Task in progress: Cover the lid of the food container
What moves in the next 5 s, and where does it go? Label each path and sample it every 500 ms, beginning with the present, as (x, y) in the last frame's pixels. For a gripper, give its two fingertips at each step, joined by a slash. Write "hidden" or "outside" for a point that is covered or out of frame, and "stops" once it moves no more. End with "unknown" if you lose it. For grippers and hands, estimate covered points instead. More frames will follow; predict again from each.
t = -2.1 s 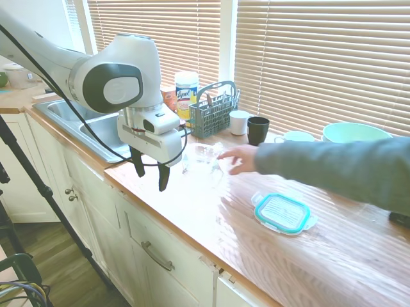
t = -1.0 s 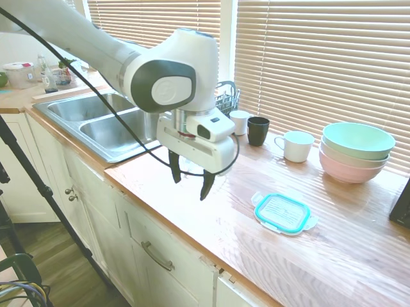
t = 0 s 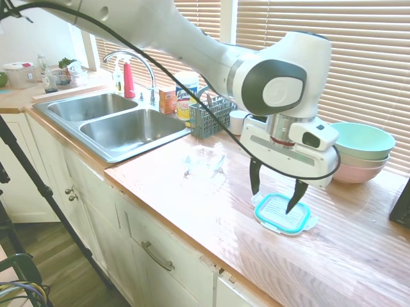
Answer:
clear lid with teal rim: (283, 214) (283, 214) (283, 214) (283, 214) (282, 213) (281, 213) (280, 213) (279, 211) (276, 209) (277, 206) (274, 195)
gripper: (290, 209)/(260, 193) (311, 211)/(281, 194) (326, 221)/(295, 202) (320, 227)/(292, 206) (320, 232)/(294, 209) (313, 226)/(288, 204) (313, 226)/(288, 204) (310, 224)/(295, 210) (304, 219)/(298, 214) (300, 216)/(300, 216) (296, 192)/(296, 192)

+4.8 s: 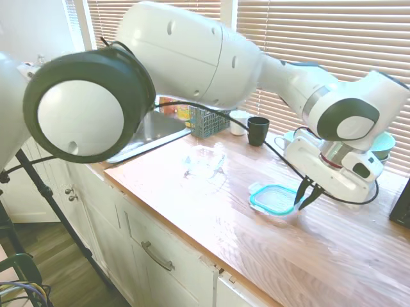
clear lid with teal rim: (276, 200) (271, 188) (275, 171) (248, 147) (235, 144) (231, 143) (227, 144) (229, 146) (227, 146) (220, 143) (211, 145)
gripper: (299, 205)/(299, 205) (291, 179)/(291, 179) (278, 146)/(278, 146) (252, 123)/(252, 123) (237, 118)/(237, 118) (232, 116)/(232, 116) (227, 119)/(227, 119) (230, 120)/(230, 120) (228, 121)/(228, 121) (218, 118)/(218, 118) (198, 123)/(198, 123)

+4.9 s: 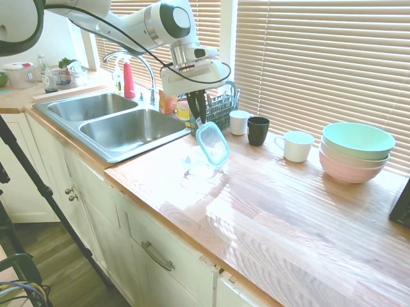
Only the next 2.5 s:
clear lid with teal rim: (212, 144) (204, 151) (204, 155) (208, 157) (212, 158) (216, 159)
clear glass food container: (204, 162) (204, 162) (204, 163) (208, 164) (212, 166) (215, 168)
gripper: (201, 121)/(201, 121) (185, 138)/(185, 138) (184, 145)/(184, 145) (188, 146)/(188, 146) (195, 146)/(195, 146) (201, 143)/(193, 145)

